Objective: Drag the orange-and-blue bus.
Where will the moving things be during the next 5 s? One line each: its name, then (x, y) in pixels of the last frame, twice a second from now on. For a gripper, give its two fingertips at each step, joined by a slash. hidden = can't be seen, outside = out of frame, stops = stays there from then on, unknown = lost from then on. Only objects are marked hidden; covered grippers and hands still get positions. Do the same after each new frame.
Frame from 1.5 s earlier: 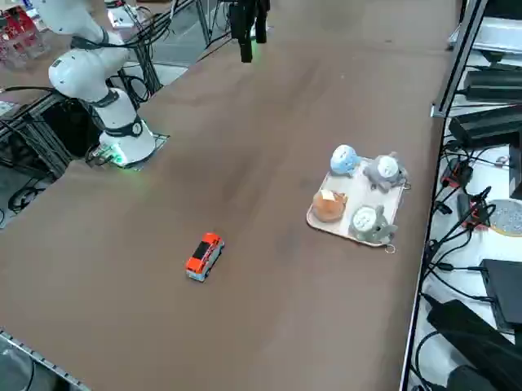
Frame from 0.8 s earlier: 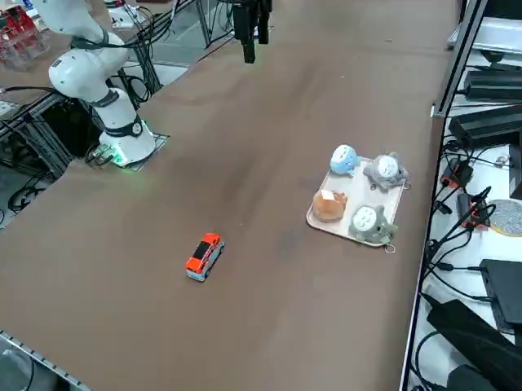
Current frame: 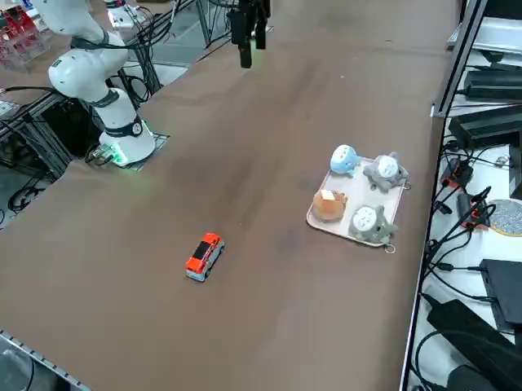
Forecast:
orange-and-blue toy bus: (205, 257) (205, 257) (205, 257) (205, 257) (205, 257) (205, 257) (205, 257) (206, 257) (206, 258) (213, 247) (220, 236)
gripper: (245, 67)/(260, 50) (194, 86)/(218, 72) (145, 121)/(184, 112) (166, 174)/(206, 174) (175, 218)/(211, 221) (188, 242)/(218, 247) (191, 248)/(220, 254) (196, 251)/(216, 255) (197, 251)/(215, 255) (199, 247)/(217, 253) (209, 231)/(226, 237)

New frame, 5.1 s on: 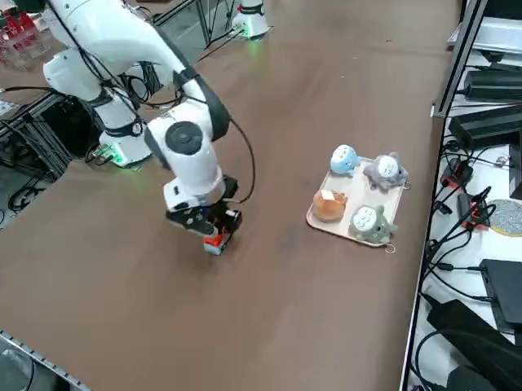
orange-and-blue toy bus: (222, 233) (237, 209) (250, 188) (258, 176) (266, 163) (275, 149) (282, 137) (287, 126) (290, 119) (291, 114) (293, 109)
gripper: (213, 225)/(230, 232) (234, 197)/(250, 205) (243, 181)/(259, 188) (250, 170)/(265, 177) (261, 157)/(275, 163) (270, 144)/(284, 149) (277, 132)/(291, 136) (282, 123)/(296, 127) (287, 114)/(300, 117) (288, 108)/(301, 111) (289, 105)/(302, 108)

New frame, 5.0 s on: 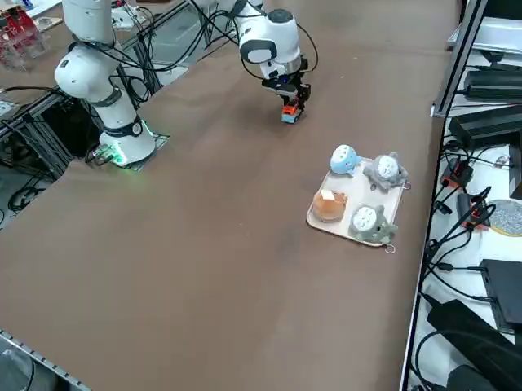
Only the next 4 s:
gripper: (289, 105)/(302, 108) (283, 105)/(302, 110) (281, 102)/(301, 109) (282, 89)/(304, 96) (285, 55)/(310, 62) (269, 51)/(297, 54) (259, 69)/(286, 64) (246, 68)/(268, 53) (238, 57)/(252, 38)

